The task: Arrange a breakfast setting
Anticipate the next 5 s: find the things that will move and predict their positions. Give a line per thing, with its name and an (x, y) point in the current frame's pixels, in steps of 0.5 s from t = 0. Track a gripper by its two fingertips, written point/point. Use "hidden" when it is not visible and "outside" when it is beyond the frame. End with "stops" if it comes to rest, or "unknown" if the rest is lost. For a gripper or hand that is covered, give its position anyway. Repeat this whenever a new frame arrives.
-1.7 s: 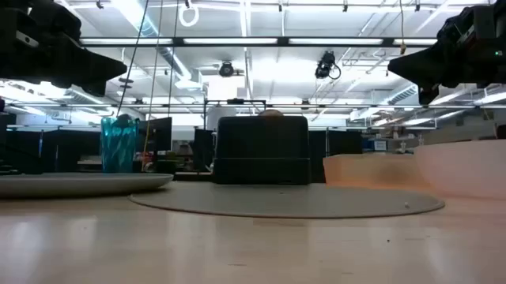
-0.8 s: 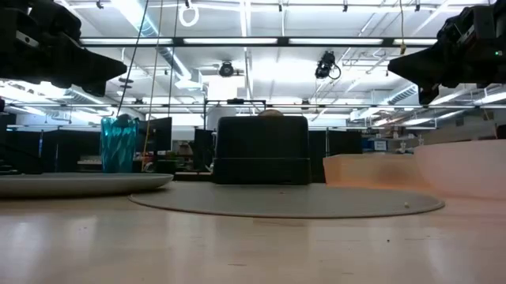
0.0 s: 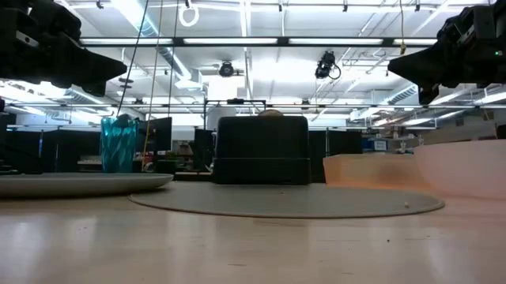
pale pink bowl: (482, 168) (482, 168) (482, 168) (482, 168) (482, 168) (482, 168) (482, 168) (482, 168) (482, 168) (464, 151) (441, 129)
robot's right gripper: (389, 66)/(387, 70) (389, 66)/(387, 70) (389, 66)/(387, 70) (389, 66)/(387, 70) (389, 66)/(387, 69) (394, 25)/(392, 29) (376, 85)/(377, 88) (411, 120)/(418, 124) (448, 161)/(453, 158) (460, 165)/(464, 163) (432, 123)/(432, 123)

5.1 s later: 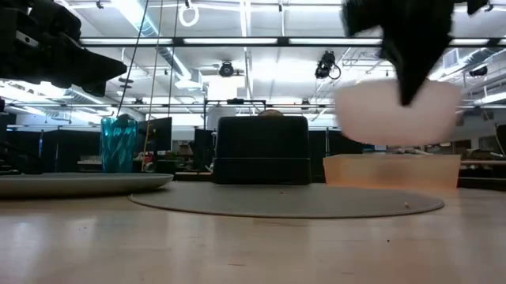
pale pink bowl: (398, 112) (299, 140) (289, 155) (285, 163) stops
light blue cup: hidden hidden hidden hidden hidden hidden hidden hidden hidden (452, 105) (382, 124)
robot's right gripper: (404, 105)/(403, 105) (342, 146)/(340, 145) (325, 157)/(323, 156) (323, 140)/(310, 138) outside outside outside outside outside outside (380, 114)/(379, 114)

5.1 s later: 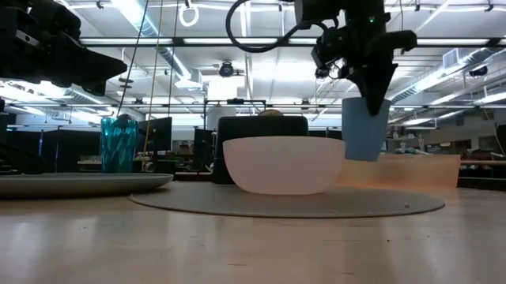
light blue cup: (364, 129) (332, 99) (322, 100) (311, 102) (318, 146) (320, 159) stops
robot's right gripper: (375, 115)/(374, 115) (346, 85)/(346, 85) (323, 87)/(322, 87) (323, 92)/(323, 92) (337, 138)/(336, 138) (335, 147)/(334, 147) (329, 148)/(325, 147) (323, 122)/(318, 121) (326, 82)/(326, 82) (354, 73)/(368, 69) (380, 103)/(403, 95)

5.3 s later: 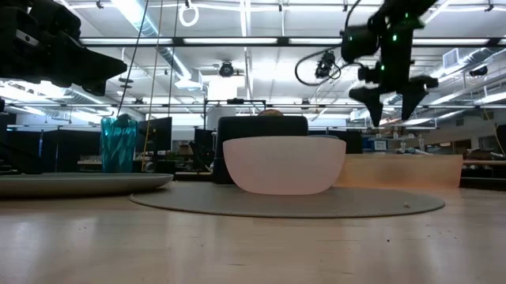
red apple: hidden hidden hidden hidden hidden (386, 148) (376, 102) (336, 84) (292, 109) (248, 135) (223, 154)
robot's right gripper: (377, 129)/(404, 123) (383, 165)/(409, 164) (391, 173)/(405, 174) (398, 173)/(402, 174) (399, 173)/(400, 173) (394, 140)/(394, 140) (394, 91)/(394, 91) (354, 70)/(353, 69) (278, 71)/(277, 70) (228, 117)/(227, 116) (229, 133)/(228, 132)

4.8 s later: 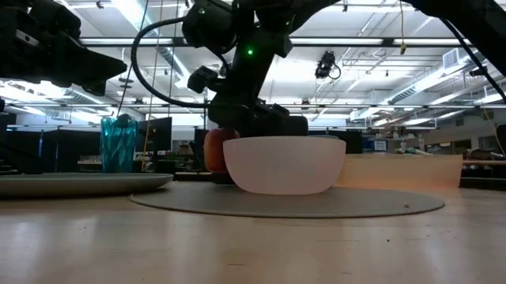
red apple: (222, 151) (224, 160) (225, 163) (225, 163) (226, 165) (203, 168) stops
robot's left gripper: (125, 69)/(121, 67) (125, 69)/(121, 67) (125, 69)/(121, 67) (125, 69)/(121, 67) (125, 69)/(121, 67) (125, 69)/(121, 67) (125, 69)/(121, 67) (126, 51)/(123, 47) (145, 73)/(144, 69) (163, 125)/(168, 124) (171, 152)/(179, 152)
robot's right gripper: (229, 129)/(228, 129) (231, 139)/(230, 138) (231, 142)/(227, 140) (232, 141)/(222, 135) (237, 118)/(225, 110) (227, 94)/(223, 85) (214, 68)/(227, 74) (228, 45)/(239, 57) (283, 16)/(289, 29) (300, 30)/(305, 41) (302, 37)/(306, 47)

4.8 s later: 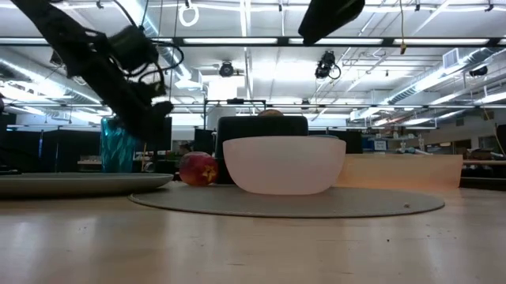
red apple: (198, 169) (207, 168) (214, 168) (214, 168) (214, 168) (214, 164) (214, 148) (214, 153) (213, 157) (212, 162) (212, 163)
robot's left gripper: (161, 146)/(169, 147) (174, 166)/(181, 166) (184, 161)/(186, 162) (187, 160)/(187, 163) (189, 171)/(190, 176) (189, 173)/(189, 174) (195, 133)/(195, 133) (191, 124)/(190, 124) (201, 132)/(201, 132) (199, 141)/(198, 141) (202, 141)/(201, 142)
robot's right gripper: (302, 35)/(307, 45) (304, 35)/(308, 47) (304, 35)/(309, 48) (304, 35)/(308, 48) (303, 34)/(308, 48) (301, 32)/(306, 46) (300, 35)/(304, 48) (299, 35)/(302, 47) (299, 34)/(303, 46) (295, 30)/(299, 43) (292, 26)/(297, 41)

